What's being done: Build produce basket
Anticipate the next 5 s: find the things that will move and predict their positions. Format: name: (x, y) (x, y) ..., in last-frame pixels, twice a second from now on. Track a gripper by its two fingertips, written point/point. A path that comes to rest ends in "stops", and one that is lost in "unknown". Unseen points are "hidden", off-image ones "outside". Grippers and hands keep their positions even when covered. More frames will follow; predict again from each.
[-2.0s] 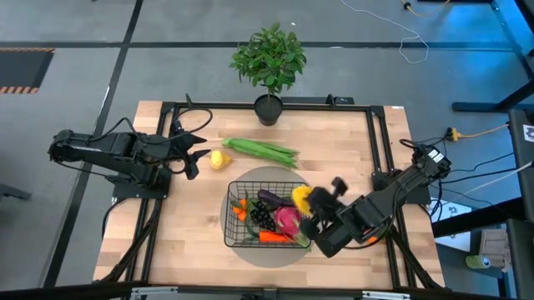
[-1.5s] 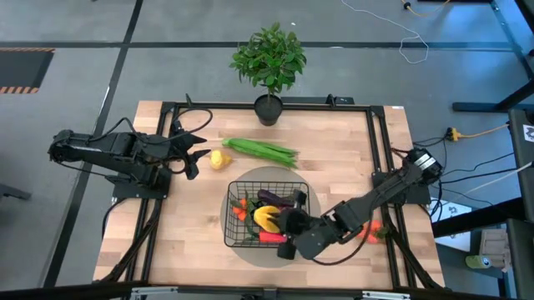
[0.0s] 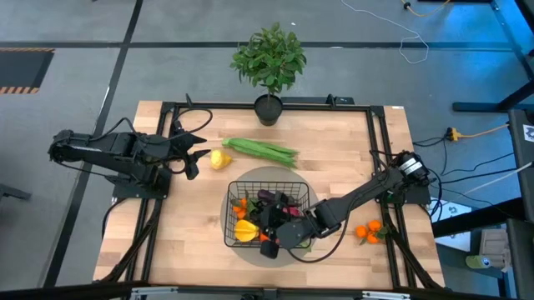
robot's right gripper: (251, 222)/(252, 219) (265, 214)/(266, 210) (310, 212)/(312, 209) (320, 229)/(323, 226) (350, 243)/(353, 241) (375, 240)/(378, 239) (372, 240)/(376, 239) (373, 241)/(377, 240) (376, 236)/(380, 235) (378, 232)/(381, 231) (377, 230)/(379, 229)

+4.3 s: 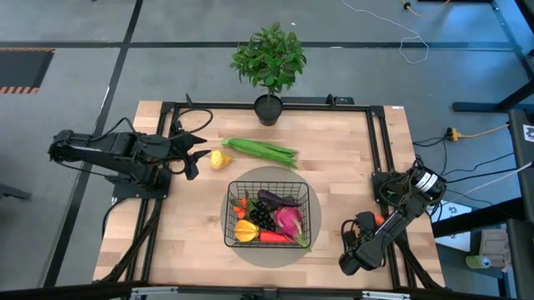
cluster of oranges: (374, 227) (373, 227) (372, 224) (364, 220) (333, 209) (295, 201) (275, 204) (262, 212) stops
robot's right gripper: (378, 233)/(381, 232) (378, 232)/(381, 231) (374, 228)/(377, 227) (376, 227)/(376, 227) (332, 215)/(332, 215) (305, 209)/(305, 209) (282, 208)/(284, 205) (271, 203)/(276, 196) (271, 204)/(276, 197) (270, 200)/(275, 192) (279, 202)/(284, 195)

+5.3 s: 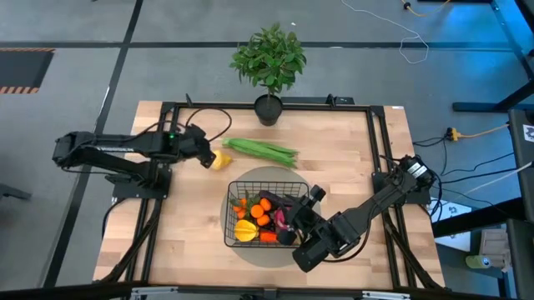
yellow pear: (220, 159) (220, 159) (224, 162) (230, 167) (236, 172) (236, 172) (237, 172) (222, 176) (191, 185) (177, 189) (177, 190)
robot's left gripper: (200, 139)/(207, 144) (214, 147)/(219, 152) (210, 151)/(216, 156) (194, 157)/(201, 162) (198, 156)/(204, 162) (230, 158)/(234, 164) (241, 164)/(242, 171) (242, 167)/(244, 173) (224, 162)/(228, 167) (199, 169)/(203, 176) (175, 178)/(181, 184)

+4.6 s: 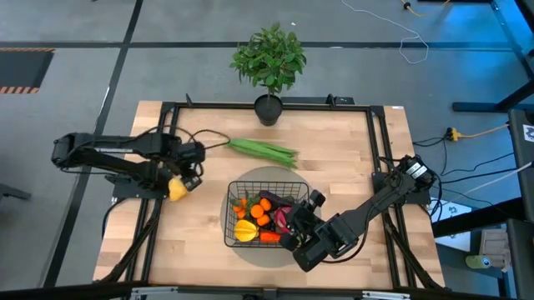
yellow pear: (177, 189) (177, 190) (178, 189) (178, 188) (178, 186) (214, 179) stops
robot's left gripper: (190, 172)/(195, 178) (174, 182)/(180, 188) (166, 196)/(172, 202) (164, 196)/(171, 201) (170, 198)/(177, 203) (176, 200)/(183, 205) (189, 188)/(194, 196) (203, 190)/(208, 197) (203, 196)/(208, 202) stops

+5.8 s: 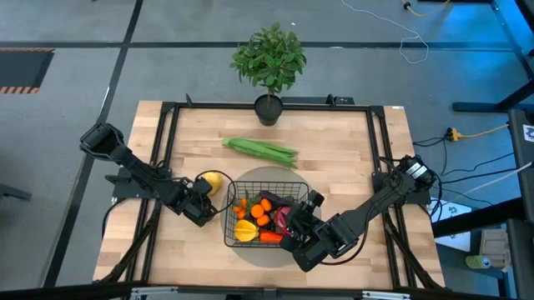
yellow pear: (212, 182) (212, 182) (215, 183) (205, 189) (208, 183) (233, 191) (236, 201) (239, 212) (240, 216) stops
robot's left gripper: (207, 196)/(210, 200) (208, 199)/(208, 199) (211, 200)/(211, 200) (205, 185)/(205, 185) (207, 178)/(207, 178) (228, 184)/(228, 184) (243, 200)/(243, 201) (243, 199)/(243, 201) (232, 162)/(232, 162) (206, 140)/(206, 140) (202, 145)/(202, 145)

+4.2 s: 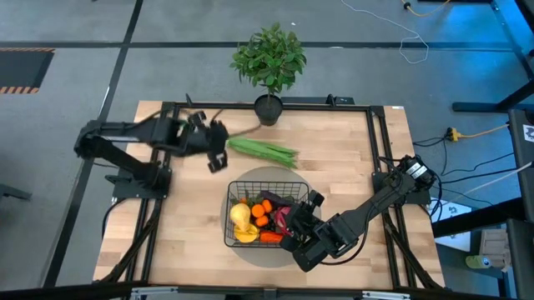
robot's left gripper: (224, 140)/(224, 140) (203, 142)/(203, 142) (204, 153)/(204, 153) (209, 172)/(209, 172) (211, 176)/(211, 177) (213, 172)/(213, 172) stops
robot's right gripper: (282, 213)/(286, 205) (282, 212)/(286, 205) (281, 213)/(285, 206) (280, 213)/(285, 206) (281, 213)/(285, 206) (278, 203)/(283, 195) (269, 167)/(275, 160) (263, 130)/(268, 123) (262, 113)/(270, 102) (254, 137)/(259, 127) (253, 148)/(258, 139)

